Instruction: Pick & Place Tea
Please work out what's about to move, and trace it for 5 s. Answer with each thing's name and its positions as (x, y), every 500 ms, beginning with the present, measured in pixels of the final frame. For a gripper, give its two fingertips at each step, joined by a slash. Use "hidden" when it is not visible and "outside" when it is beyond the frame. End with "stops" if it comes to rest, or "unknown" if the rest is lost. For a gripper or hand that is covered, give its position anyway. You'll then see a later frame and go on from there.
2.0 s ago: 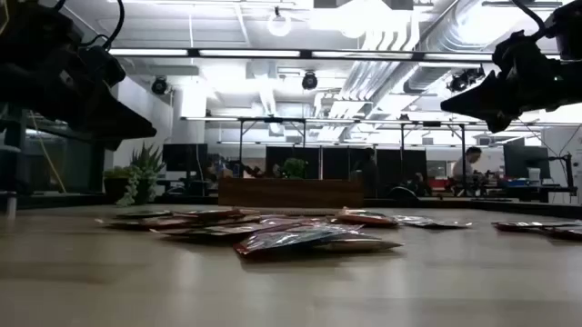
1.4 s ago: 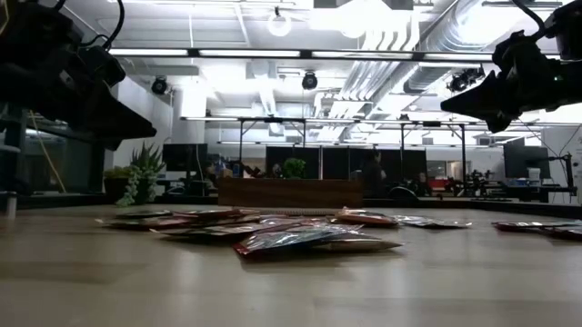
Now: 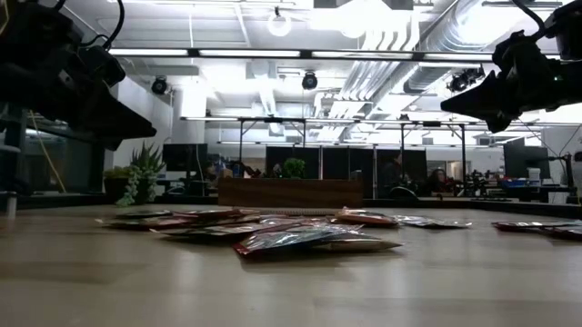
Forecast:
robot's left gripper: (153, 138)/(148, 133) (153, 138)/(149, 133) (154, 134)/(150, 128) (157, 99)/(155, 93) (158, 69)/(155, 49) (151, 73)/(146, 51) (157, 140)/(160, 132) (144, 179)/(147, 180) (149, 190)/(147, 194) (149, 197)/(148, 201) (149, 199)/(148, 203)

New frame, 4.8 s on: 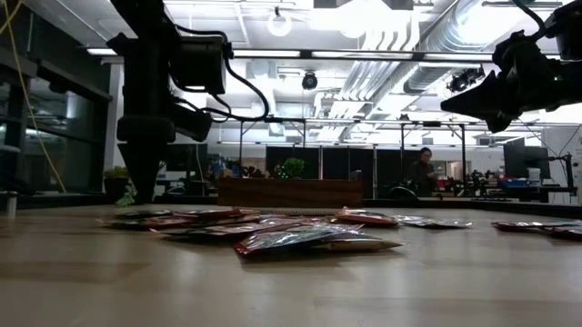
green tea packet: (144, 214) (143, 214) (143, 213) (143, 212) (157, 200) (189, 172) (222, 144) (242, 151) (249, 151) (249, 162) (249, 171)
robot's left gripper: (148, 198)/(147, 201) (143, 210)/(141, 214) (141, 216)/(141, 218) (140, 217)/(140, 218) (133, 211)/(133, 211) (176, 176)/(175, 176) (223, 143)/(223, 143) (244, 150)/(244, 150) (247, 145)/(247, 145) (249, 161)/(249, 161) (249, 165)/(249, 166)

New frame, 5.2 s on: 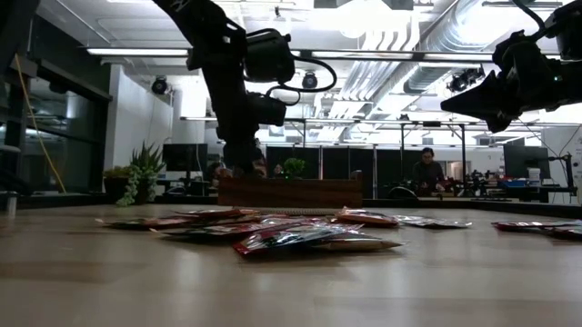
robot's left gripper: (249, 165)/(250, 169) (244, 159)/(246, 168) (243, 151)/(244, 167) (230, 124)/(234, 136) (177, 108)/(177, 103) (92, 118)/(88, 105) outside outside outside outside outside

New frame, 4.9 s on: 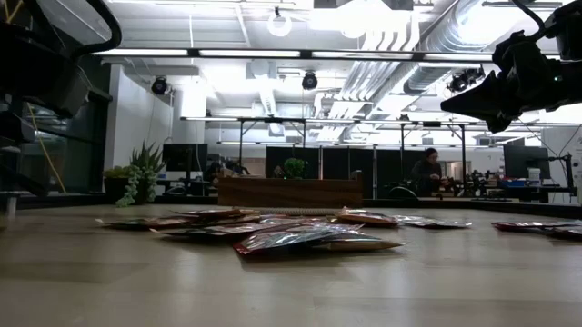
orange tea packet: hidden hidden hidden (224, 98) (261, 119) (298, 143) (290, 157) (291, 165) (290, 178) (292, 183) hidden
robot's left gripper: outside outside (54, 155)/(54, 155) (203, 97)/(203, 97) (268, 120)/(268, 120) (290, 134)/(290, 134) (283, 148)/(283, 148) (282, 165)/(282, 165) (285, 165)/(285, 165) (288, 169)/(288, 169) (286, 158)/(284, 170)

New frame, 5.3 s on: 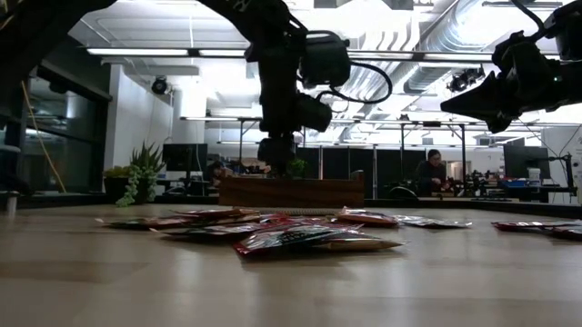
red tea packet: (366, 218) (366, 218) (366, 218) (366, 218) (366, 218) (366, 218) (367, 218) (370, 217) (372, 218) (374, 208) (364, 181)
robot's left gripper: (283, 156)/(282, 168) (290, 137)/(294, 143) (324, 141)/(336, 130) (335, 173)/(356, 157) (329, 190)/(351, 176) (335, 202)/(358, 187) (339, 217)/(363, 201) (346, 213)/(365, 199) (353, 207)/(355, 207) (358, 189)/(358, 189) (351, 150)/(351, 150)

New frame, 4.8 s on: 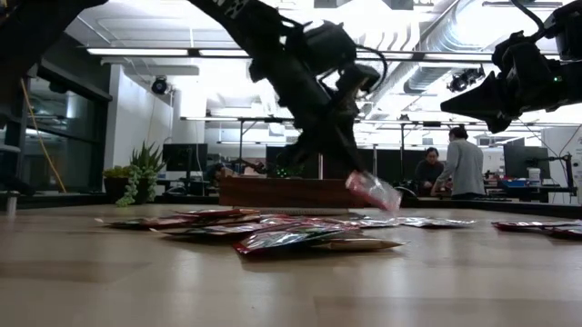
red tea packet: (374, 191) (349, 166) (341, 162) (339, 167) (337, 171) (328, 183) stops
robot's left gripper: (358, 166)/(358, 166) (337, 142)/(337, 142) (328, 140)/(328, 140) (325, 142)/(325, 142) (330, 155)/(330, 155) (313, 161)/(326, 160) (306, 161)/(324, 162) (297, 142)/(313, 142) (251, 137)/(264, 137) (220, 125)/(226, 127) (182, 142)/(159, 140)

